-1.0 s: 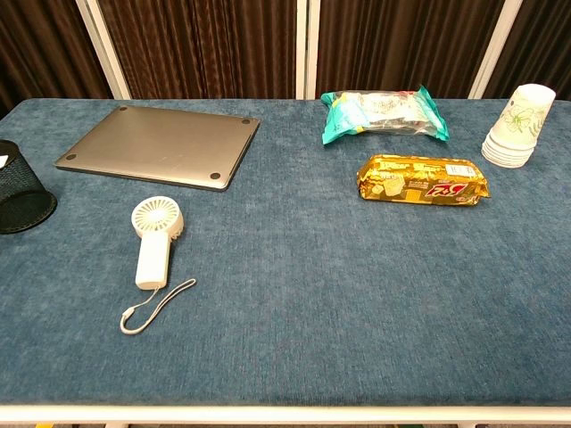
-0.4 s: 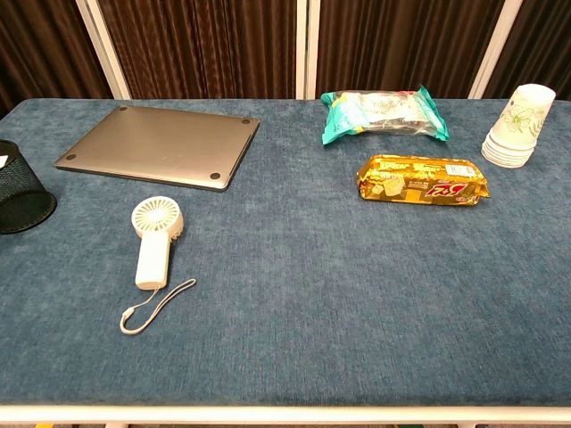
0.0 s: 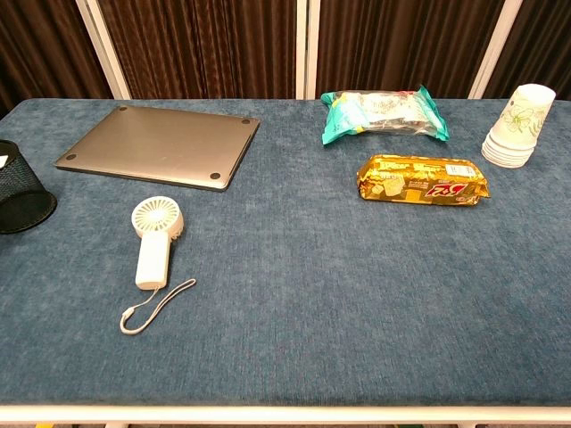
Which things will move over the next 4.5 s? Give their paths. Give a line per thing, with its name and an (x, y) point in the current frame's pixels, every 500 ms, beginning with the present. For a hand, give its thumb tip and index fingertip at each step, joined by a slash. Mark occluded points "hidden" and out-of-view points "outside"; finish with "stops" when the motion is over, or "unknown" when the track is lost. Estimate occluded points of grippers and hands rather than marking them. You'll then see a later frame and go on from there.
five-fingered robot hand: outside outside (7, 266)/(122, 197) (55, 284)/(159, 225) (54, 287)/(151, 231) (59, 287)/(153, 233) (61, 289)/(153, 235) (58, 290)/(152, 237) (51, 256)/(130, 219) (10, 132)/(64, 102)

